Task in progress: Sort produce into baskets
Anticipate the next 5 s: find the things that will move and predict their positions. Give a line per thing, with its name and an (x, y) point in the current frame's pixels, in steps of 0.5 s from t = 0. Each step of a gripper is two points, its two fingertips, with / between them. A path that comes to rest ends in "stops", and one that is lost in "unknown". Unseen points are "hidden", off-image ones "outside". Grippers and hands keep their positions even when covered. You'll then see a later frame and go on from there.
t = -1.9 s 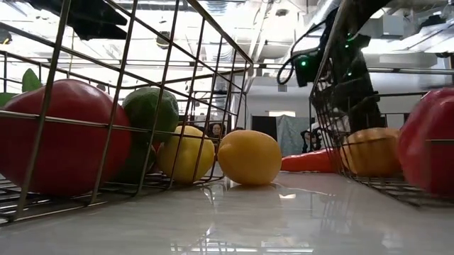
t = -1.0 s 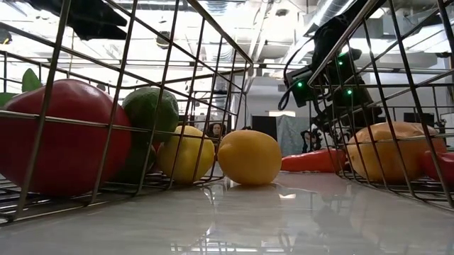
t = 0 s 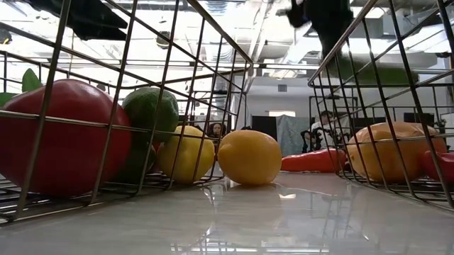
green cucumber: (369, 72) (401, 44) (427, 121) (453, 159) stops
long red chili pepper: (318, 161) (318, 161) (318, 161) (318, 161) (318, 161) (316, 160) (315, 160) (308, 113) (345, 45) (393, 63) (428, 136)
robot's right gripper: (331, 67)/(334, 69) (338, 31)/(339, 43) (316, 60)/(321, 67) (320, 119)/(321, 126) (313, 125)/(312, 133) (318, 160)/(314, 164) (318, 166)/(314, 165) (326, 124)/(324, 126) (354, 39)/(350, 52) (406, 37)/(398, 52) (343, 87)/(351, 92)

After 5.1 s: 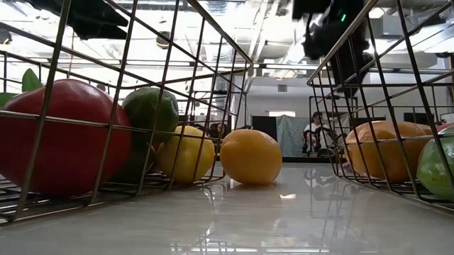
green cucumber: (453, 161) (453, 161) (453, 161) (453, 161) (453, 161) (453, 161) (453, 161) (453, 161) (453, 161) (446, 161) (435, 159)
long red chili pepper: (433, 145) (433, 145) (433, 145) (433, 145) (433, 145) (433, 145) (433, 145) (433, 145) (433, 145) (423, 145) (409, 146)
small purple eggplant: (358, 165) (358, 165) (349, 164) (329, 162) (323, 163) (318, 164) (322, 135) (329, 94) (352, 106) (351, 127) (341, 135)
wire basket: (427, 120) (427, 120) (427, 120) (427, 120) (427, 120) (427, 120) (427, 120) (427, 120) (427, 120) (422, 121) (415, 122)
tan potato: (390, 151) (390, 151) (390, 151) (390, 151) (390, 151) (390, 151) (390, 151) (390, 151) (390, 151) (381, 151) (370, 151)
robot's right gripper: (340, 93)/(350, 99) (354, 146)/(363, 145) (354, 161)/(362, 160) (337, 167)/(345, 166) (328, 149)/(335, 150) (309, 164)/(317, 163) (324, 162)/(326, 162) (319, 99)/(320, 100) (353, 53)/(352, 61) (380, 88)/(374, 98) (396, 108)/(389, 106)

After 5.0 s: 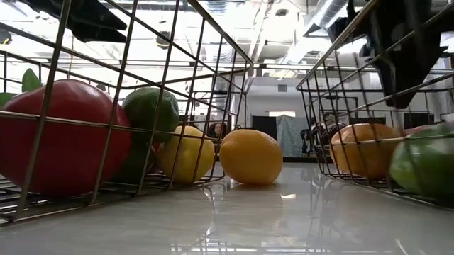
green cucumber: (434, 159) (402, 158) (402, 158) (402, 158) (402, 158) (402, 158) (402, 158) (416, 158) (433, 158) (451, 157) (451, 157)
small purple eggplant: (340, 136) (332, 140) (332, 140) (332, 140) (332, 140) (332, 140) (332, 140) (337, 140) (343, 140) (349, 140) (350, 140)
deep yellow lemon: (251, 157) (251, 157) (251, 157) (250, 157) (255, 158) (302, 159) (317, 159) (316, 159) (315, 159) (315, 159) (330, 159)
wire basket: (415, 122) (403, 123) (403, 123) (403, 123) (403, 123) (403, 123) (403, 123) (412, 124) (423, 124) (434, 125) (435, 125)
wire basket: (106, 113) (106, 113) (106, 113) (98, 115) (85, 117) (87, 118) (126, 120) (133, 120) (130, 120) stops
red tomato: (62, 137) (62, 137) (62, 137) (57, 137) (49, 137) (65, 132) (154, 140) (166, 142) (156, 142) (145, 142) (145, 142)
pale yellow lemon: (186, 154) (186, 154) (186, 154) (180, 154) (170, 154) (171, 152) hidden hidden hidden hidden hidden
green lime: (150, 115) (150, 115) (150, 115) (147, 129) (142, 154) (147, 159) hidden hidden hidden hidden hidden
tan potato: (369, 151) (358, 151) (358, 151) (358, 151) (358, 151) (358, 151) (358, 151) (364, 151) (371, 151) (377, 152) (379, 152)
robot's right gripper: (396, 108)/(388, 105) (356, 86)/(352, 85) (296, 54)/(291, 70) (233, 87)/(233, 94) (242, 81)/(233, 98) (267, 160)/(251, 157) (275, 161)/(259, 156) (261, 117)/(252, 120) (311, 113)/(293, 113) (317, 126)/(300, 124) (328, 162)/(309, 155)

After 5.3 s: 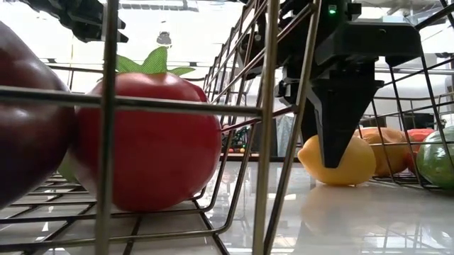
long red chili pepper: (414, 150) (424, 150) stops
deep yellow lemon: (338, 159) (296, 81) hidden (145, 79) hidden hidden (160, 101) (147, 110) (141, 112) stops
wire basket: (128, 120) (128, 120) (128, 120) (128, 120) (128, 120) (126, 120) (119, 120) (89, 118) (79, 117) stops
red tomato: (145, 142) (145, 142) (145, 142) (145, 142) (146, 142) (146, 142) (144, 142) (111, 142) (89, 142) stops
robot's left gripper: (128, 40)/(126, 28) (128, 39)/(126, 28) (128, 39)/(126, 28) (130, 39)/(124, 23) (133, 64)/(112, 45) (141, 62)/(124, 37) (101, 106)/(70, 90) (110, 111)/(89, 114) (116, 95)/(99, 98) (121, 53)/(108, 37) (115, 59)/(112, 39)
robot's right gripper: (325, 161)/(311, 155) (287, 81)/(279, 85) outside outside (216, 4)/(220, 25) (285, 40)/(287, 51) (300, 45)/(300, 55) (298, 44)/(296, 53) (305, 50)/(303, 59) (321, 58)/(319, 70) (330, 67)/(329, 79)

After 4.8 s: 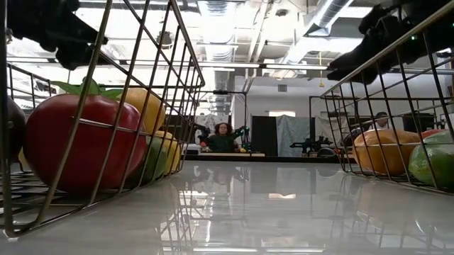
robot's left gripper: (114, 62)/(107, 45) (113, 59)/(113, 39) (119, 70)/(110, 46) (120, 73)/(116, 51) stops
robot's right gripper: (328, 66)/(326, 78) (336, 71)/(336, 82) (345, 78)/(342, 92) (342, 78)/(344, 93) stops

